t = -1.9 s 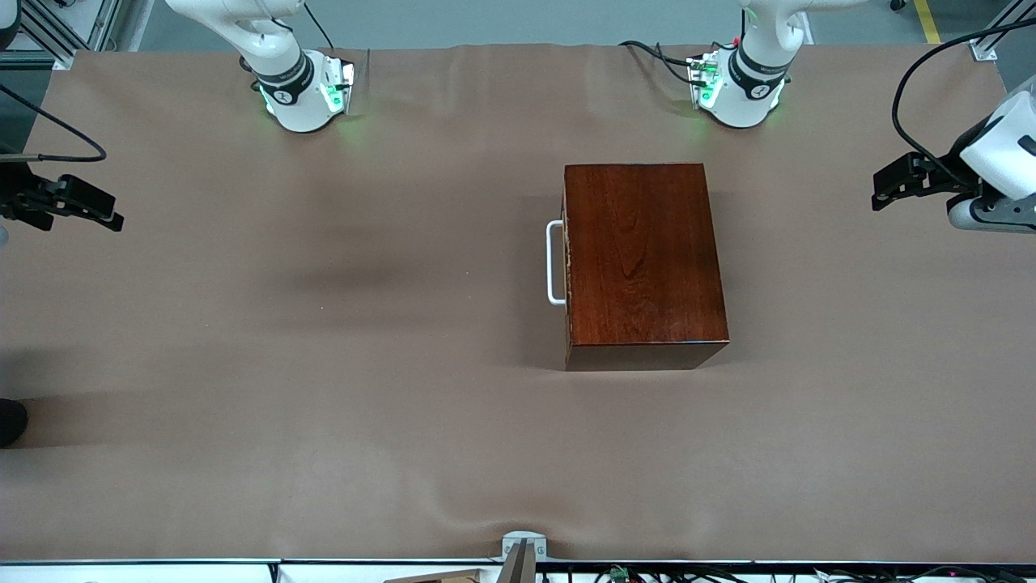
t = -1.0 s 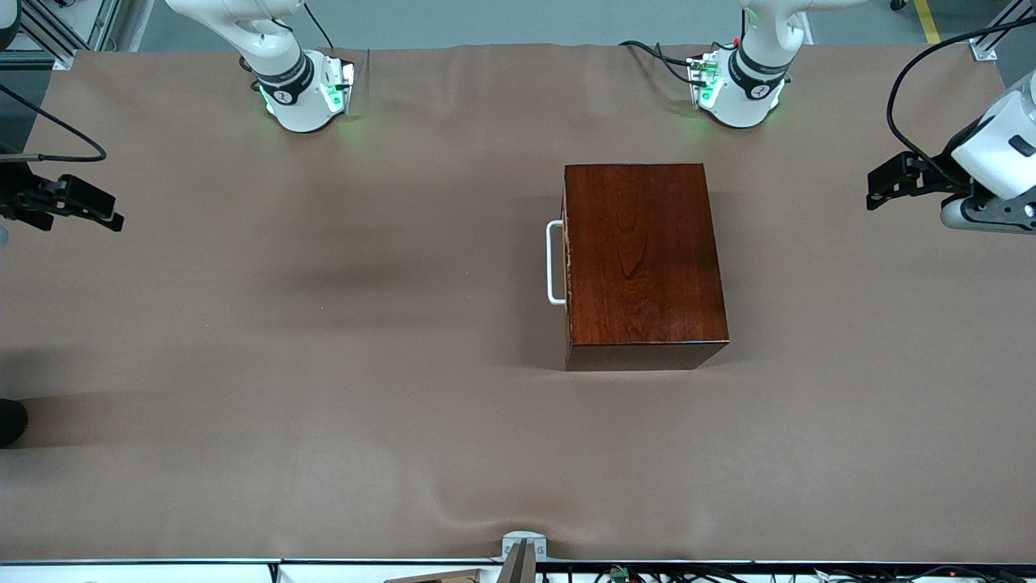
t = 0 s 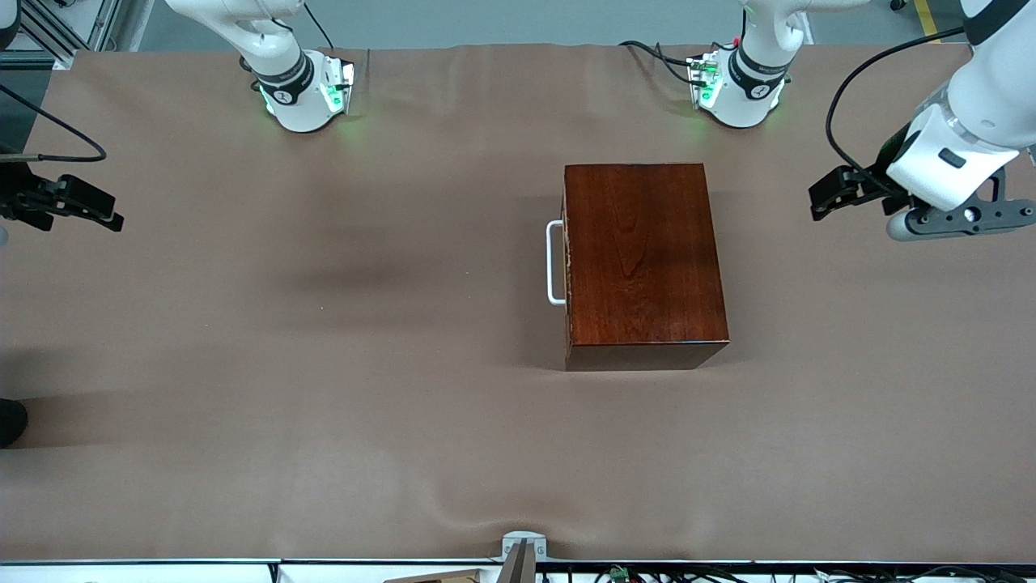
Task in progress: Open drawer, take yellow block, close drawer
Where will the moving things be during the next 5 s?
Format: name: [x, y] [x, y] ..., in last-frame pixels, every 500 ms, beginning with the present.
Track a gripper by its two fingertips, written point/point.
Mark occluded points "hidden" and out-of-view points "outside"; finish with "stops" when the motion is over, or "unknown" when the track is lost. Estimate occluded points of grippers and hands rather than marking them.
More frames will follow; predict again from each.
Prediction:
robot's left gripper: [815, 216]/[881, 210] [776, 235]/[837, 223] [673, 228]/[732, 214] [612, 230]/[670, 218] [537, 241]/[592, 229] [511, 242]/[563, 231] [506, 246]/[555, 237] [506, 251]/[553, 243] [506, 254]/[552, 245] stops

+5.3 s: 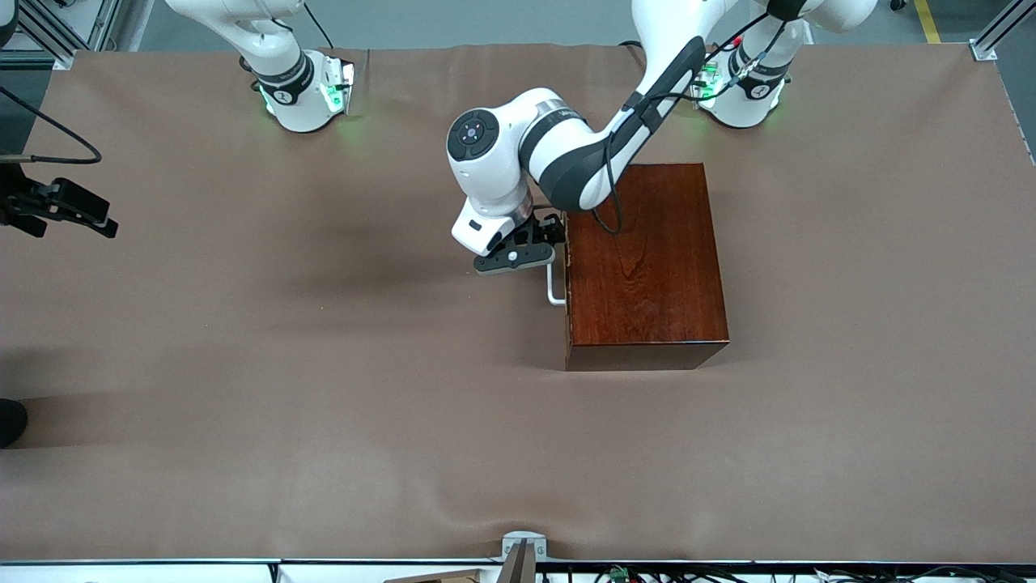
wooden drawer with white handle: [628, 264] [628, 264] [628, 264] [628, 264] [627, 264] [621, 264] [606, 264] [589, 264] [579, 264] [574, 264] [567, 264]
yellow block: hidden hidden hidden hidden hidden hidden hidden [565, 300] [554, 301] [549, 301] [543, 301]
robot's left gripper: [504, 259]/[549, 250] [506, 261]/[551, 252] [508, 264]/[553, 255] [509, 266]/[553, 258] [508, 269]/[551, 260] [501, 274]/[544, 264] [483, 277]/[528, 268] [469, 274]/[514, 267] [454, 274]/[499, 268] stops

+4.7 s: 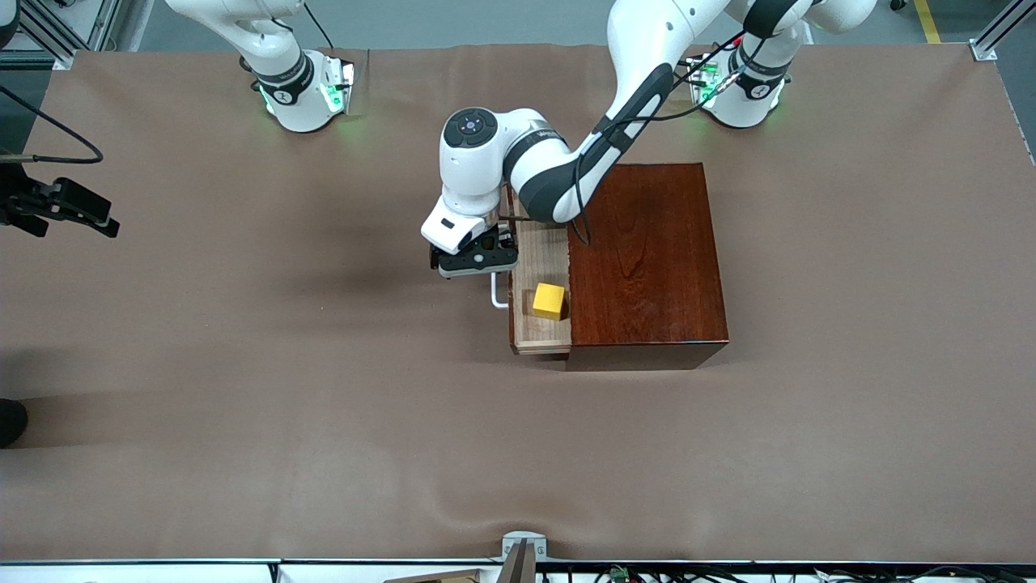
wooden drawer with white handle: [573, 264] [563, 264] [555, 264] stops
yellow block: [549, 301] [539, 301] [530, 300] stops
robot's left gripper: [449, 275]/[494, 270] [438, 273]/[484, 270] [421, 267]/[468, 266] [412, 266]/[459, 266] [431, 305]/[483, 297] [571, 379]/[618, 354] [684, 405]/[730, 378] [754, 387]/[807, 368] [804, 325]/[865, 320] [850, 262]/[916, 265] [866, 235]/[935, 237]
robot's right gripper: [48, 230]/[113, 231] [48, 230]/[113, 231] [48, 230]/[114, 231] [48, 230]/[114, 231] [48, 230]/[114, 231] [50, 232]/[116, 232] [104, 233]/[165, 242] [233, 228]/[280, 257] [376, 203]/[401, 250] [450, 212]/[454, 263] [509, 231]/[506, 279]

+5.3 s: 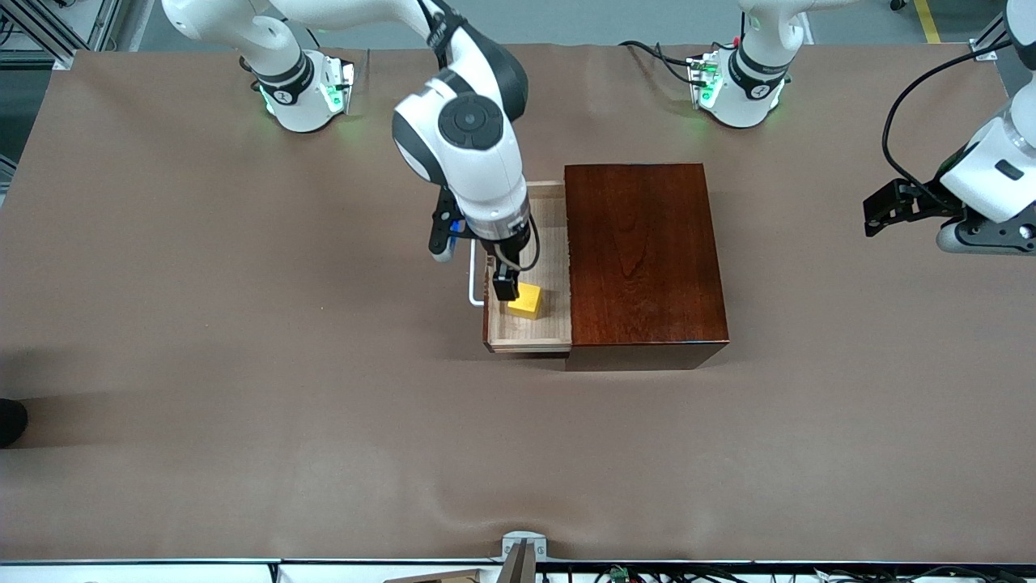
yellow block: [524, 300] [524, 300] [524, 300] [524, 300] [524, 299] [524, 294] [502, 279] [393, 292] [279, 299] [199, 310] [198, 297]
robot's left gripper: [870, 231]/[941, 234] [880, 198]/[952, 200] [881, 203]/[948, 205] [880, 225]/[948, 228] stops
robot's right gripper: [518, 248]/[513, 294] [524, 265]/[517, 310] [525, 269]/[518, 313] [528, 272]/[522, 315] [530, 280]/[527, 310] [531, 281]/[528, 307] [520, 256]/[523, 284] [418, 265]/[435, 291] [272, 281]/[298, 299] [185, 299]/[213, 308] [185, 290]/[210, 292]

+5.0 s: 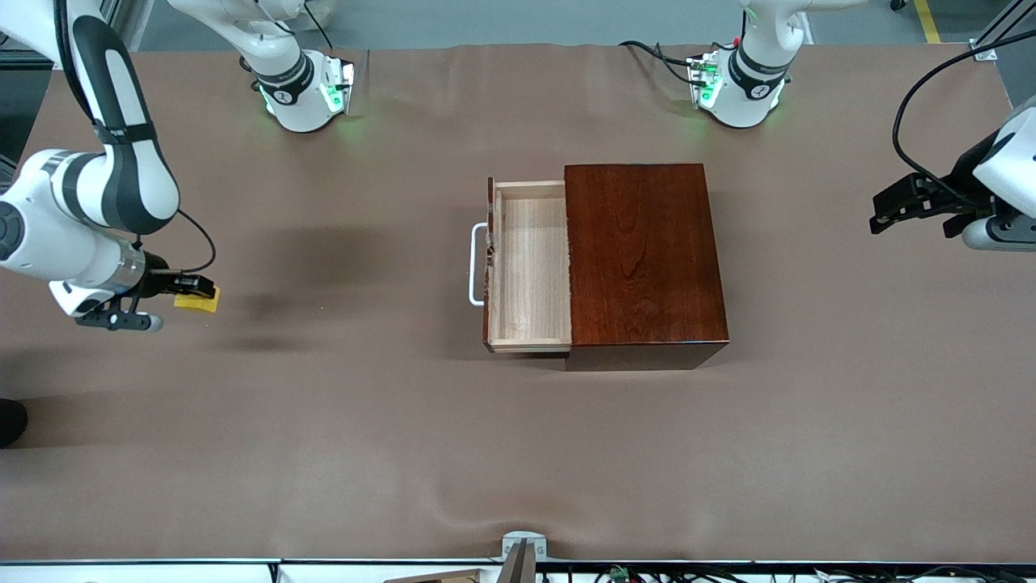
yellow block: [197, 298] [210, 281] [222, 274] [230, 276] stops
robot's left gripper: [875, 229]/[943, 232] [875, 229]/[943, 232] [875, 229]/[943, 232] [874, 229]/[943, 232] [874, 229]/[943, 232] [874, 229]/[943, 232] [875, 229]/[944, 232] [852, 233]/[918, 236] [718, 247]/[779, 239] [605, 241]/[662, 227] [528, 233]/[576, 212]
robot's right gripper: [184, 291]/[210, 293] [199, 271]/[222, 272] [207, 268]/[230, 269] [219, 271]/[241, 271] [204, 272]/[241, 272] [136, 281]/[181, 281] [80, 265]/[136, 264] [52, 226]/[114, 229] stops

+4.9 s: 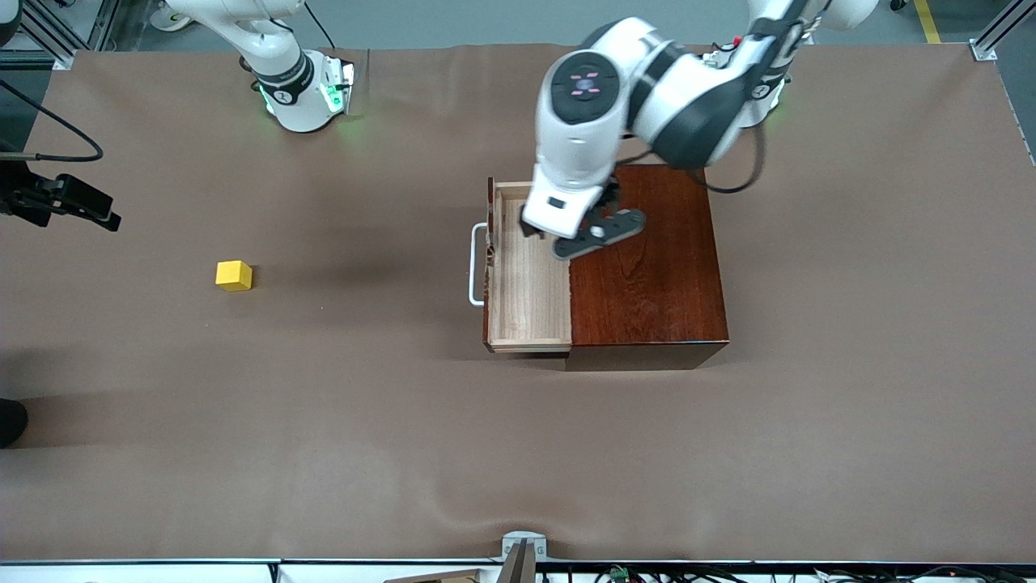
wooden drawer with white handle: [550, 264] [550, 264] [550, 264] [550, 264] [550, 264] [550, 264] [560, 264] [585, 264] [616, 264] [628, 264] [628, 264]
robot's left gripper: [541, 234]/[591, 215] [491, 240]/[534, 214] [463, 242]/[492, 206] [457, 254]/[470, 213] [472, 271]/[477, 229] [478, 276]/[480, 234] [487, 276]/[489, 234] [514, 282]/[512, 238] [557, 292]/[551, 248] stops

